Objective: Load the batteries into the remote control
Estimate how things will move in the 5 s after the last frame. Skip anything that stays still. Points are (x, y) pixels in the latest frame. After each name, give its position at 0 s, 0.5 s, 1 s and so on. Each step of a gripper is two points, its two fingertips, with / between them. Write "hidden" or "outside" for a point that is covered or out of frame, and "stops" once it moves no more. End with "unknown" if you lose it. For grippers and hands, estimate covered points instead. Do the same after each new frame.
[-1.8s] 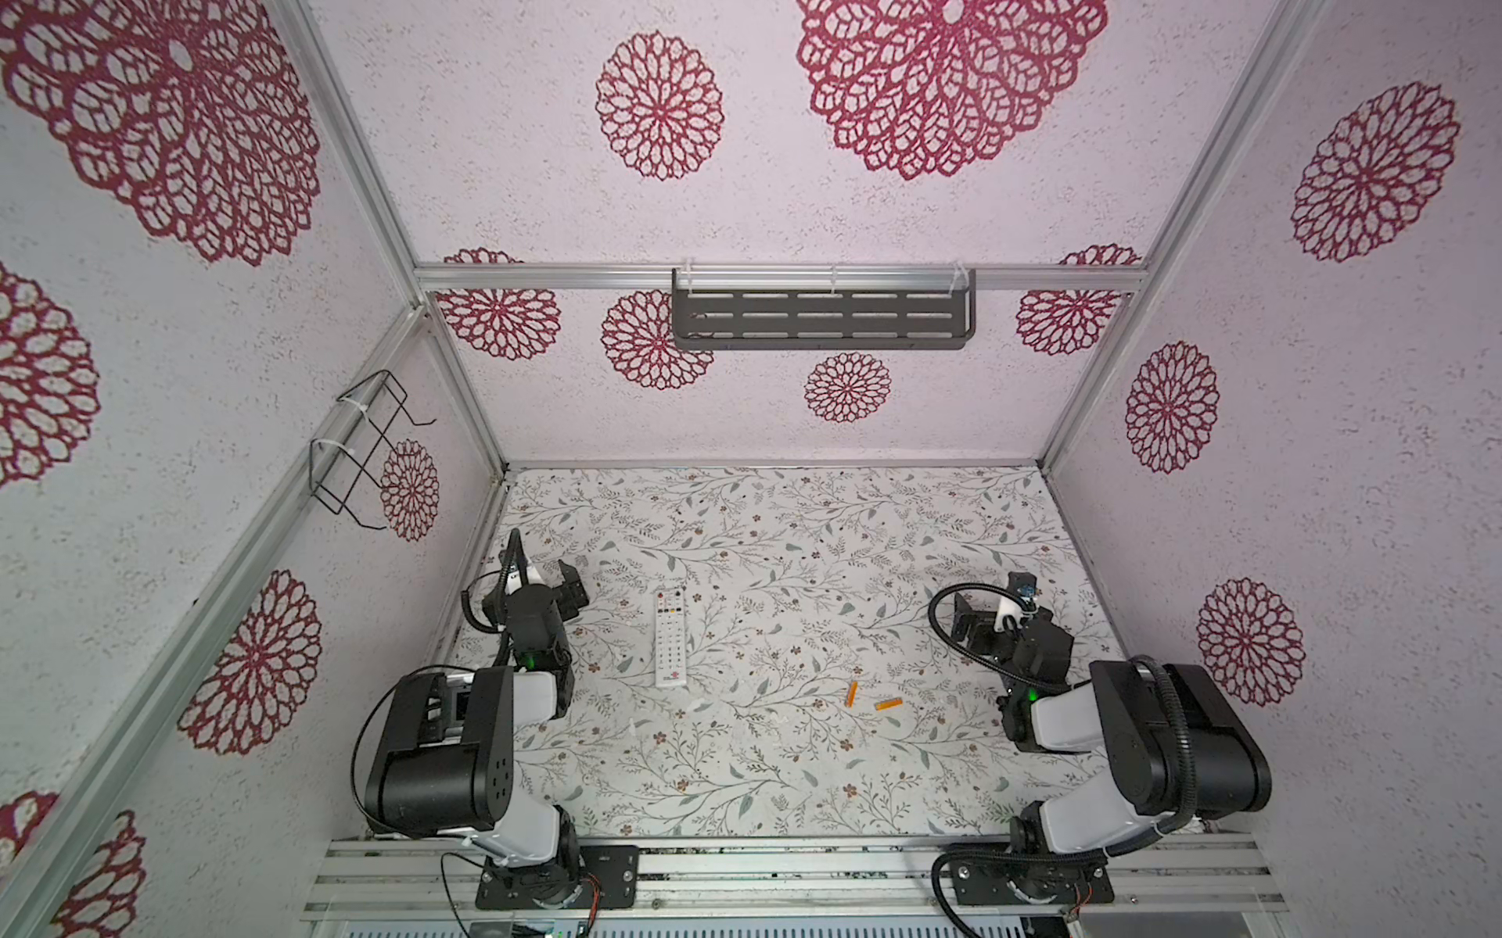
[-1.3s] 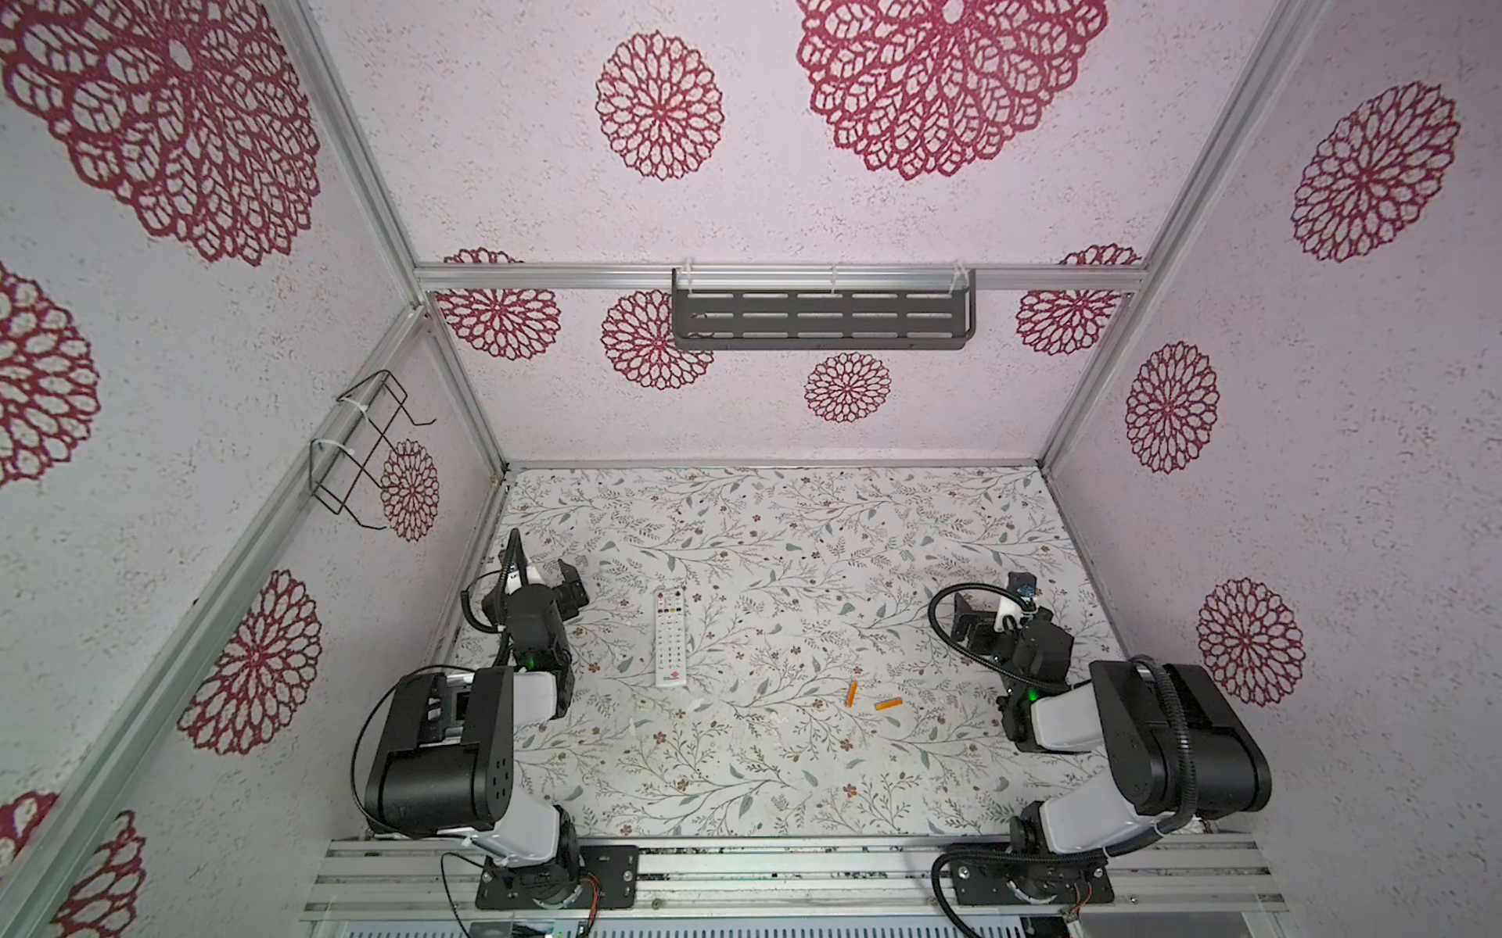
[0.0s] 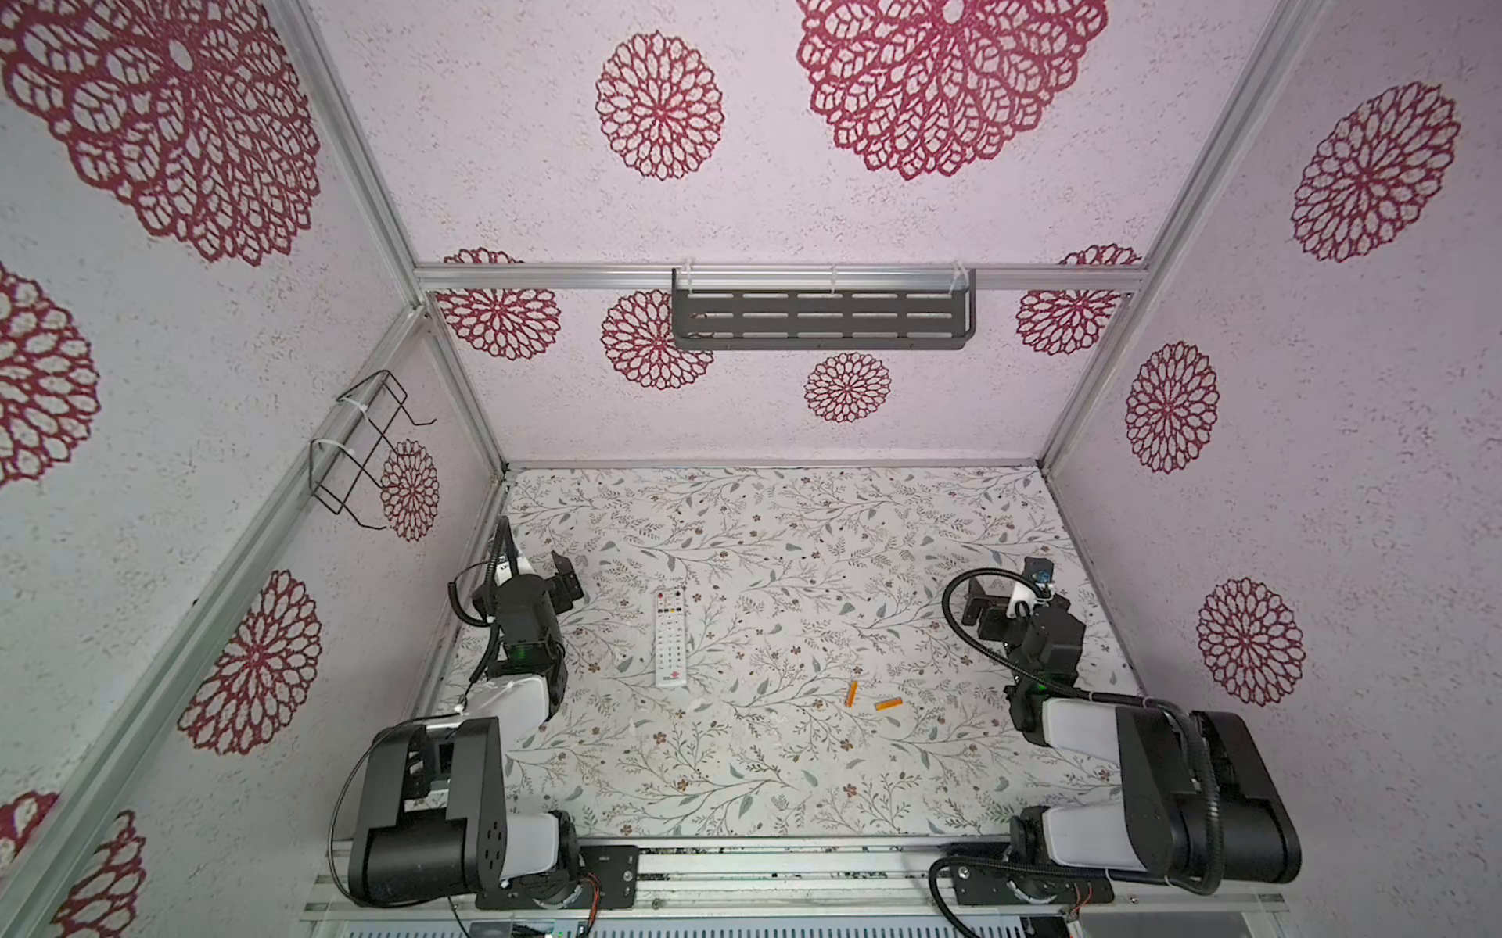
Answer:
white remote control: (671, 633) (671, 633) (671, 633) (671, 633) (671, 633) (671, 633) (671, 633) (669, 635) (688, 579) (728, 495) (749, 476)
robot's left gripper: (492, 579)/(552, 557) (503, 542)/(559, 511) (567, 551)/(618, 520) (600, 584)/(652, 557) (617, 595)/(671, 574) (641, 617)/(695, 601) (642, 634)/(690, 622) (651, 627)/(679, 620) (672, 561)/(700, 551) (714, 482)/(731, 470) (738, 461)/(747, 451)
robot's right gripper: (972, 580)/(1032, 586) (975, 558)/(1034, 579) (904, 575)/(964, 586) (858, 573)/(914, 568) (832, 584)/(882, 571) (820, 596)/(871, 585) (820, 600)/(873, 590) (818, 601)/(871, 591) (796, 572)/(841, 569) (767, 533)/(789, 535) (756, 523)/(763, 528)

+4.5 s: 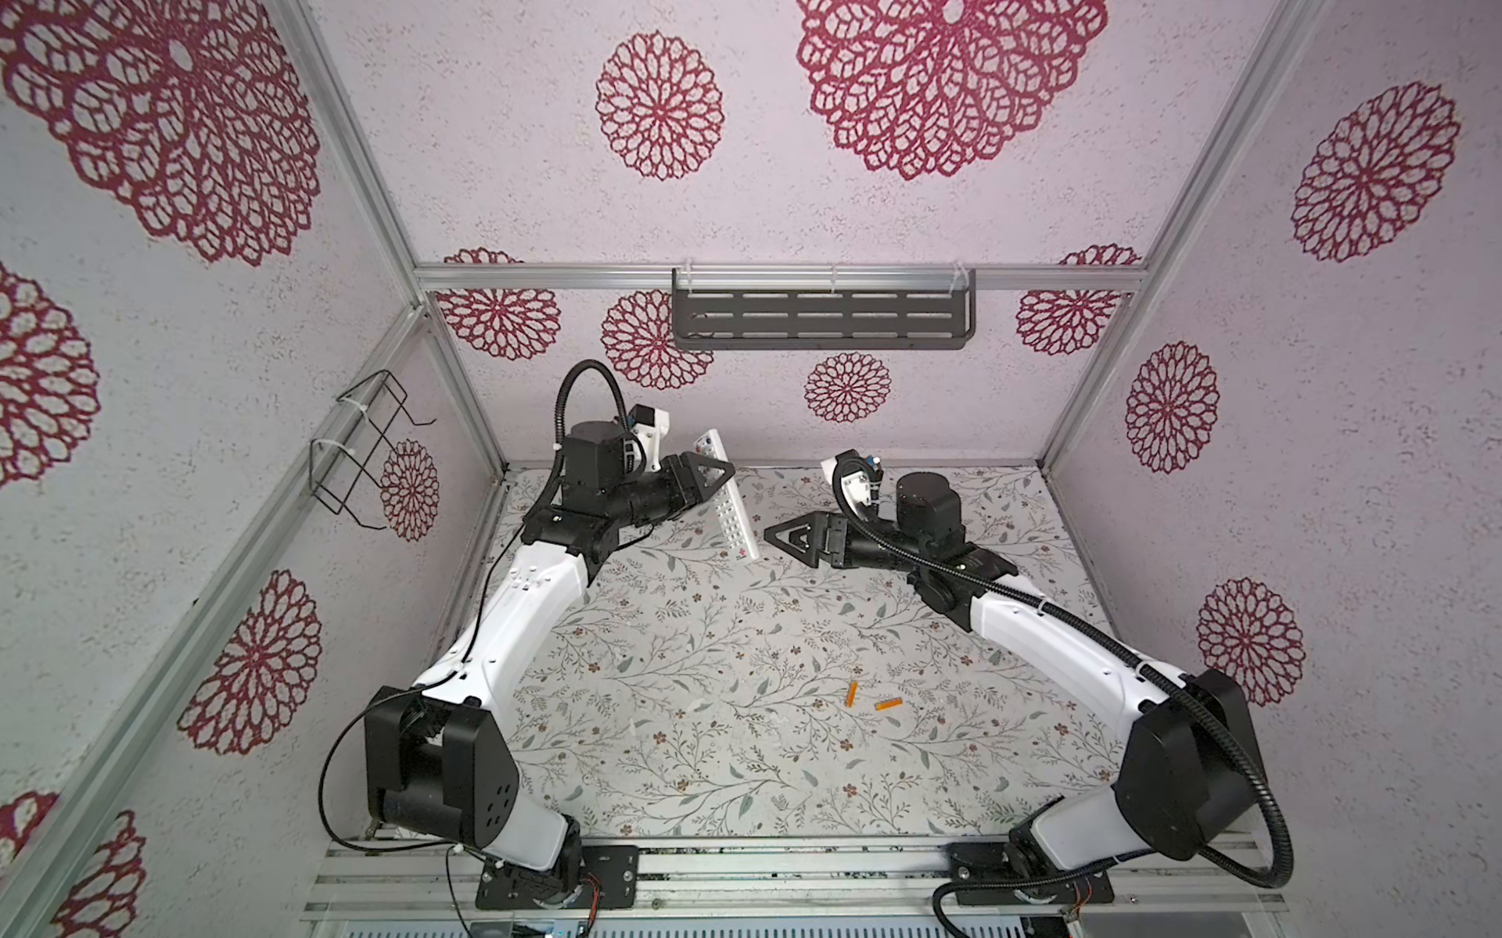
white remote control: (728, 495) (749, 476) (756, 478) (756, 478) (770, 481) (768, 494) (758, 495) (746, 492) (737, 497) (722, 509) (721, 529)
white battery cover: hidden hidden hidden hidden hidden (772, 528) (763, 528) (753, 525) (744, 530) (729, 547) (726, 569)
robot's left gripper: (714, 482)/(731, 470) (738, 461)/(747, 451) (746, 460)/(754, 450) (747, 460)/(755, 451) (713, 476)/(746, 453) (710, 458)/(752, 435) (721, 477)/(760, 454) (729, 478)/(756, 463) (740, 476)/(749, 471) (721, 488)/(730, 484) (732, 500)/(739, 497)
robot's right gripper: (767, 533)/(789, 535) (756, 523)/(763, 528) (755, 516)/(756, 520) (752, 521)/(752, 523) (762, 523)/(777, 523) (760, 536)/(783, 531) (749, 537)/(772, 531) (737, 532)/(760, 526) (732, 537)/(755, 531) (731, 556)/(768, 525) (741, 594)/(759, 543)

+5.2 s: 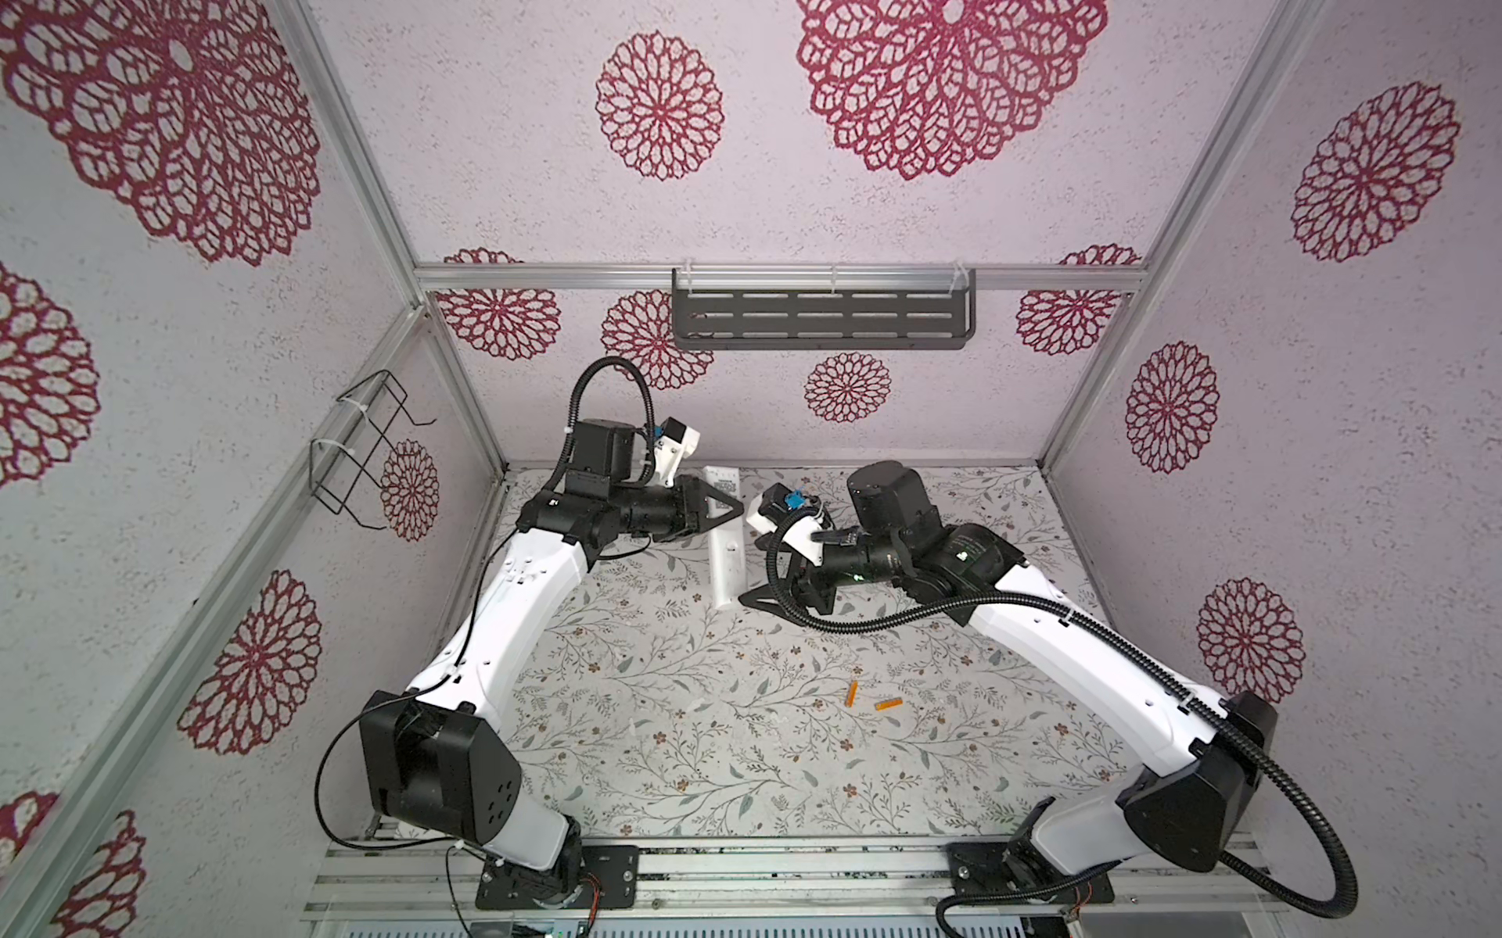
white remote control: (725, 539) (732, 549) (735, 549) (735, 550) (735, 553) (733, 556) (732, 556) (735, 557) (737, 560) (735, 567) (732, 575)
white battery cover: (728, 579) (732, 589) (732, 589) (732, 590) (732, 592) (730, 594) (729, 596) (733, 597) (734, 600) (732, 607) (728, 614)
robot's left gripper: (734, 512)/(741, 509) (745, 521)/(752, 518) (747, 521)/(753, 519) (748, 522)/(754, 519) (748, 524)/(754, 521) (744, 527)/(751, 525) (745, 528)/(752, 526) (748, 533)/(755, 531) (750, 533)/(757, 531) (749, 542)/(756, 540) (746, 550)/(754, 549)
robot's right gripper: (741, 600)/(755, 548) (730, 611)/(739, 558) (723, 616)/(733, 559) (725, 614)/(737, 553) (725, 618)/(735, 561) (726, 634)/(729, 594) (731, 635)/(738, 582) (728, 625)/(740, 564) (729, 629)/(739, 568) (731, 628)/(736, 580) (732, 624)/(736, 589)

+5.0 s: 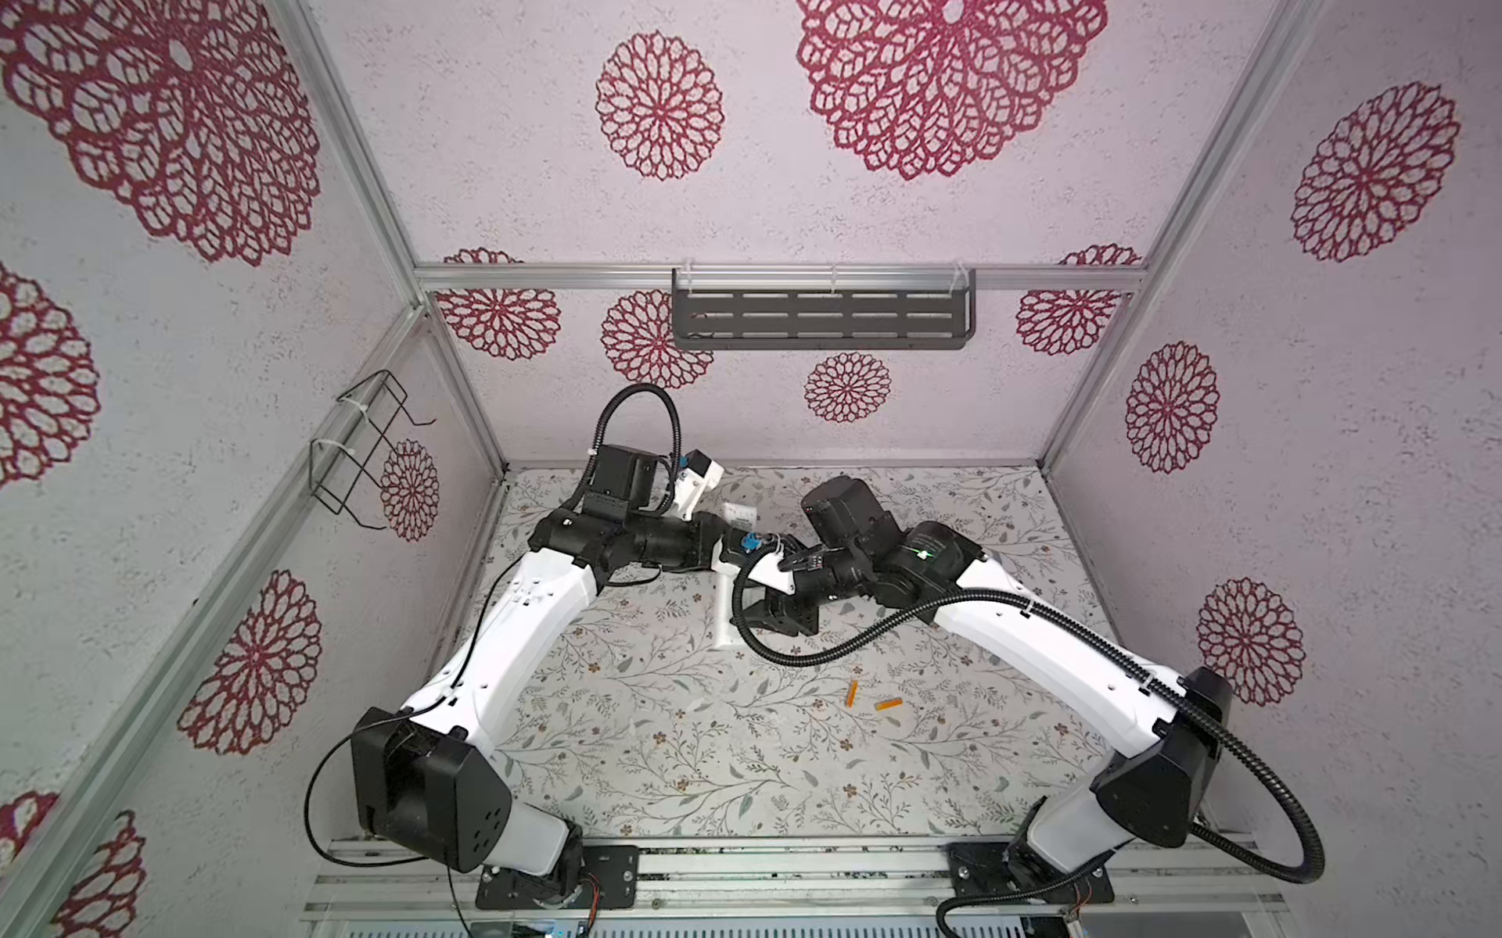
white remote control: (732, 575) (725, 570) (721, 564) (708, 556) (706, 547) (712, 548) stops
white battery cover: (728, 614) (721, 610) (719, 604) (715, 596) (715, 587) (721, 588) stops
robot's left gripper: (746, 550)/(754, 549) (740, 545)/(749, 545) (735, 540)/(745, 540) (709, 527)/(720, 524) (705, 521)/(716, 518) (717, 525)/(727, 521) stops
robot's right gripper: (732, 624)/(736, 589) (735, 632)/(737, 604) (735, 638)/(740, 597) (750, 561)/(785, 535) (729, 570)/(763, 558) (722, 576)/(752, 565) (722, 577)/(745, 569) (724, 571)/(737, 567) stops

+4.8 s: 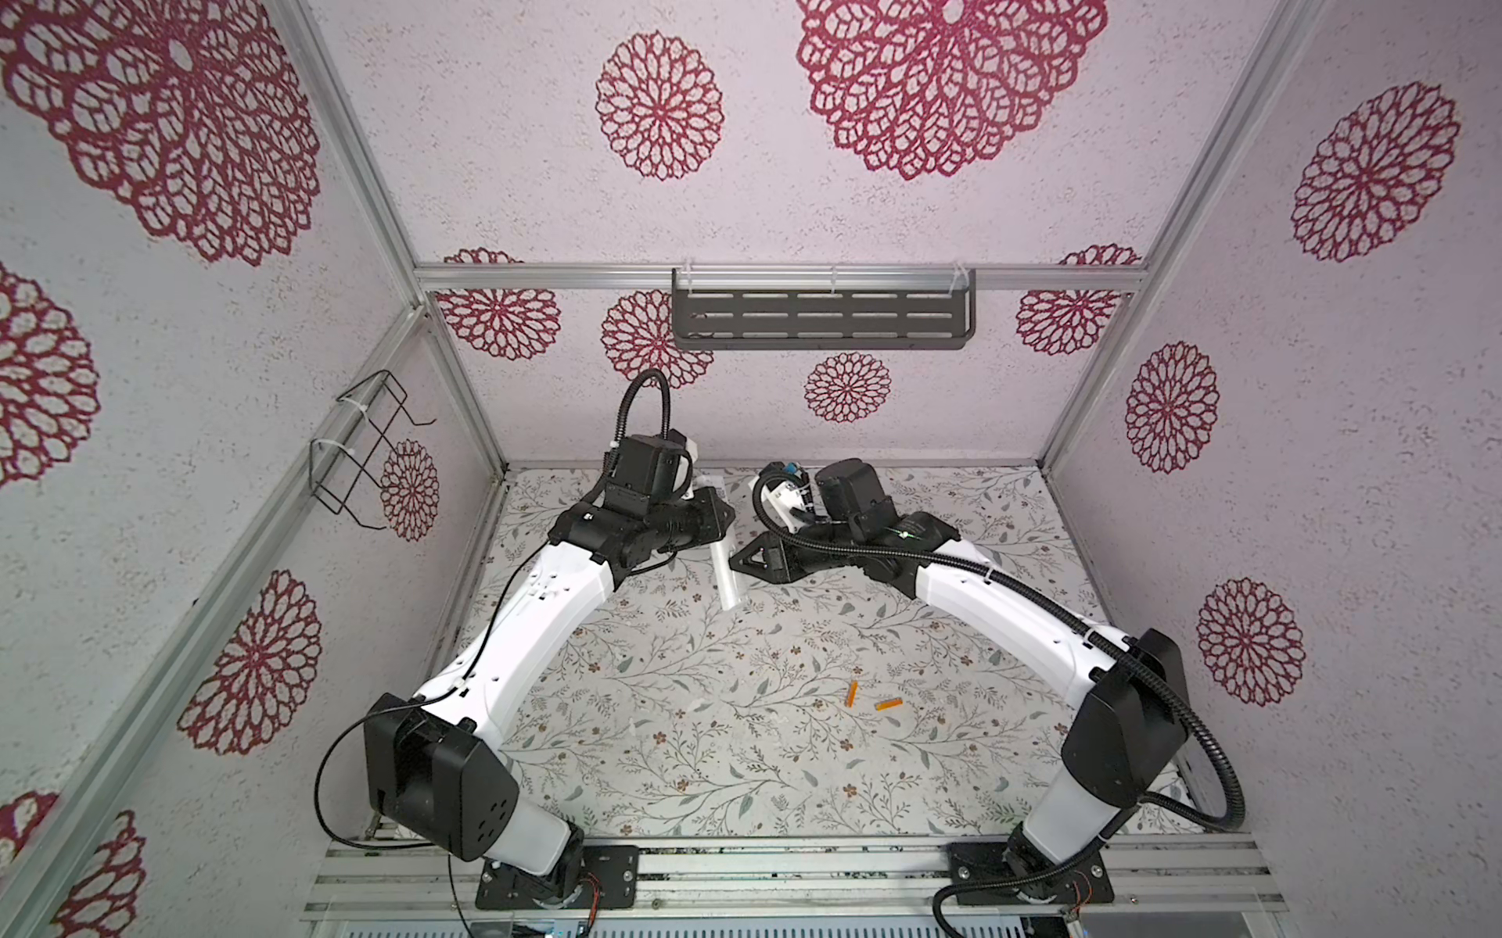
white remote control: (718, 542) (721, 542) (723, 544) (715, 552) (700, 572) (692, 577) (685, 572) (684, 571) (694, 574) stops
white battery cover: (728, 582) (730, 582) (734, 584) (750, 584) (795, 612) (821, 640) stops
robot's left gripper: (723, 518)/(734, 515) (724, 518)/(735, 514) (727, 519)/(738, 516) (723, 525)/(734, 522) (695, 548)/(706, 544) (690, 549)/(700, 545) (675, 542)/(686, 538) (679, 542)/(689, 538) (692, 550)/(702, 545) stops
robot's right gripper: (731, 564)/(739, 561) (733, 563)/(741, 560) (739, 563)/(747, 559) (745, 561)/(753, 557) (792, 588)/(802, 586) (815, 629)/(827, 627) (816, 639)/(833, 636) (816, 633)/(843, 629) (844, 670)/(873, 669) (839, 686)/(864, 685) (839, 688)/(856, 687)

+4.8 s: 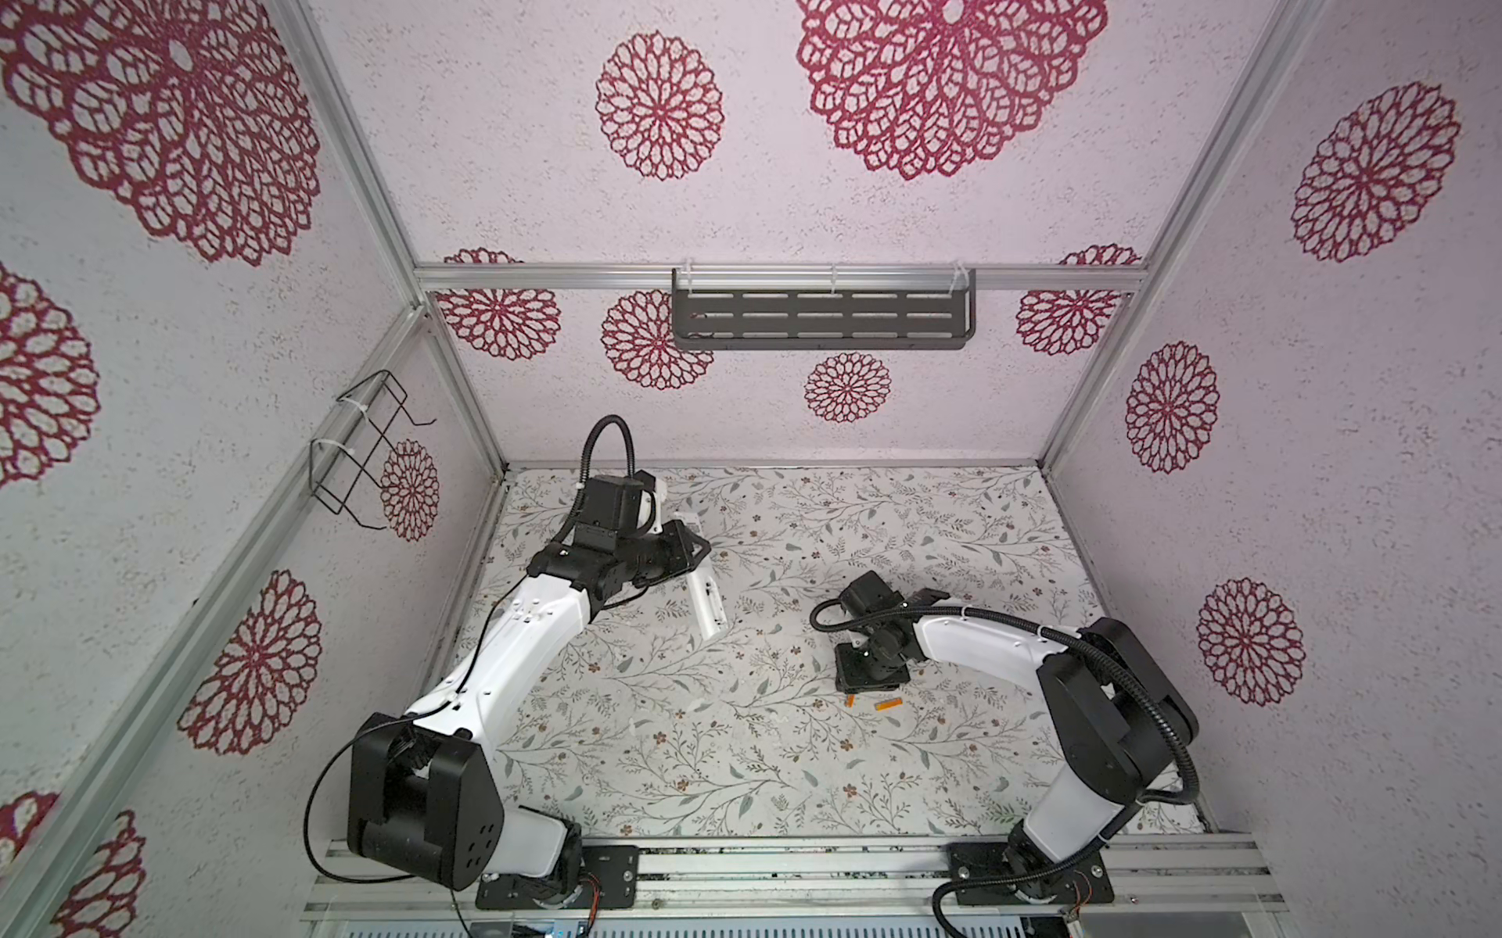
orange battery: (852, 692) (850, 692) (847, 692) (849, 704) (850, 708) hidden hidden hidden hidden (768, 617) (743, 611)
robot's right gripper: (838, 687)/(860, 686) (843, 688)/(851, 687) (840, 686)/(845, 686) (843, 700)/(851, 698) (838, 702)/(854, 697) (841, 720)/(859, 715) (843, 724)/(858, 720) (845, 721)/(854, 719) (824, 700)/(829, 699) (762, 619)/(767, 617) (746, 635)/(750, 632)

